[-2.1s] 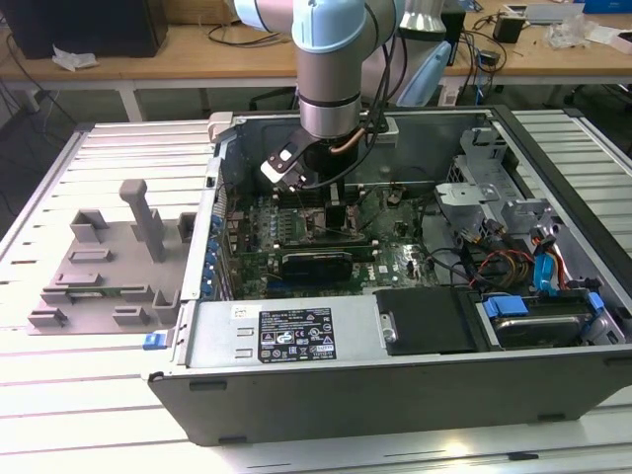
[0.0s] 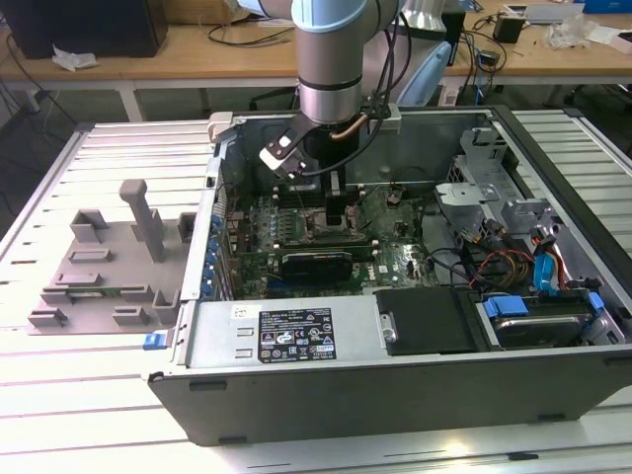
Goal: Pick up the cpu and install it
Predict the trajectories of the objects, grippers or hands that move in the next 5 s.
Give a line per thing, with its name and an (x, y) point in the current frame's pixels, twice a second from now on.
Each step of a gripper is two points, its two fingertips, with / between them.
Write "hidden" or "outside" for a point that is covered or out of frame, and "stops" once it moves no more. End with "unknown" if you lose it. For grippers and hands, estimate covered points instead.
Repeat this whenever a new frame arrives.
gripper: (334, 226)/(331, 207) (333, 219)/(332, 214) (332, 219)/(332, 218) (332, 222)/(332, 221) (332, 223)/(332, 223) (332, 224)/(332, 223) (332, 219)/(332, 219) (333, 208)/(333, 208) (334, 197)/(334, 196) stops

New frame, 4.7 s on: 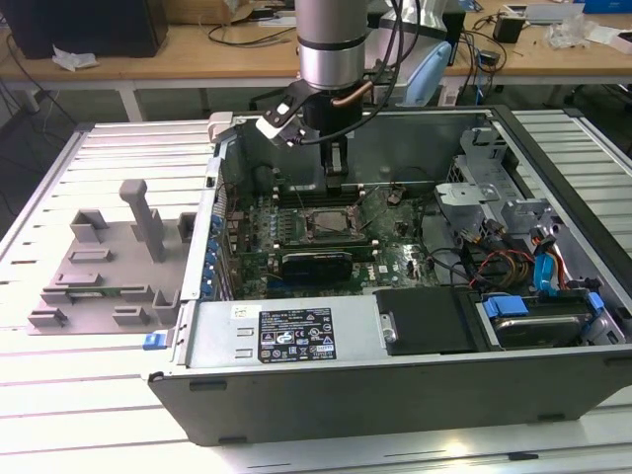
gripper: (334, 196)/(334, 196) (334, 196)/(334, 196) (334, 196)/(334, 196) (334, 196)/(334, 196) (334, 192)/(334, 192) (334, 190)/(334, 190) (340, 189)/(340, 189) (349, 189)/(349, 189) (365, 189)/(365, 189) (381, 189)/(381, 188) (398, 188)/(398, 188)

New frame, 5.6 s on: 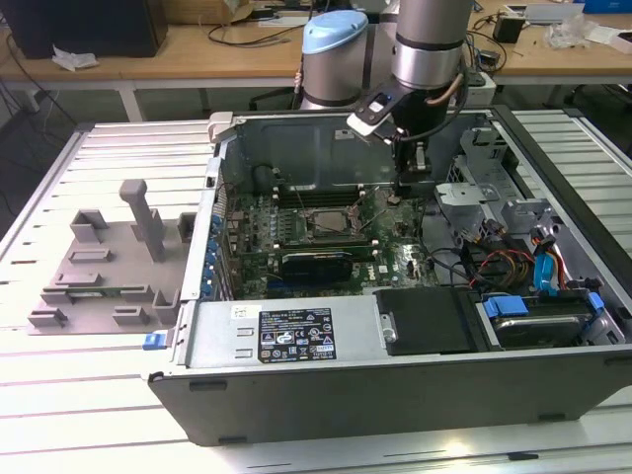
metal CPU socket cover: (372, 207) (371, 207) (370, 206) (368, 205) (360, 203) (355, 203) (352, 203) (346, 209) (331, 221) stops
gripper: (401, 196)/(401, 196) (399, 201)/(399, 200) (394, 201)/(394, 201) (387, 201)/(387, 201) (377, 201)/(377, 201) (371, 201)/(371, 201) (365, 201)/(365, 201) (364, 201)/(364, 201) (361, 201)/(361, 201) (358, 202)/(358, 201) (351, 204)/(351, 204)

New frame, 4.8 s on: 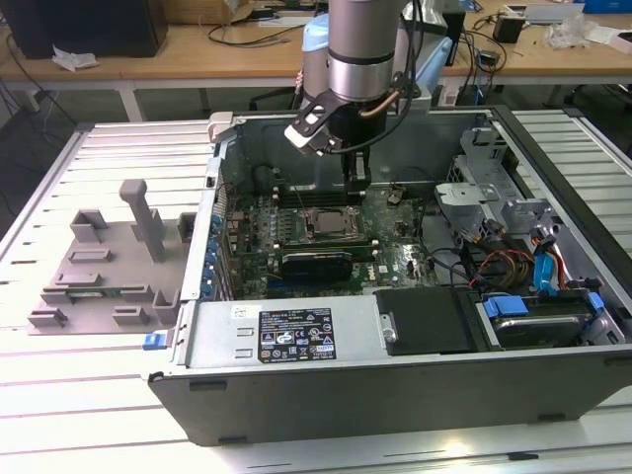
gripper: (352, 203)/(352, 203) (345, 207)/(345, 207) (336, 209)/(336, 209) stops

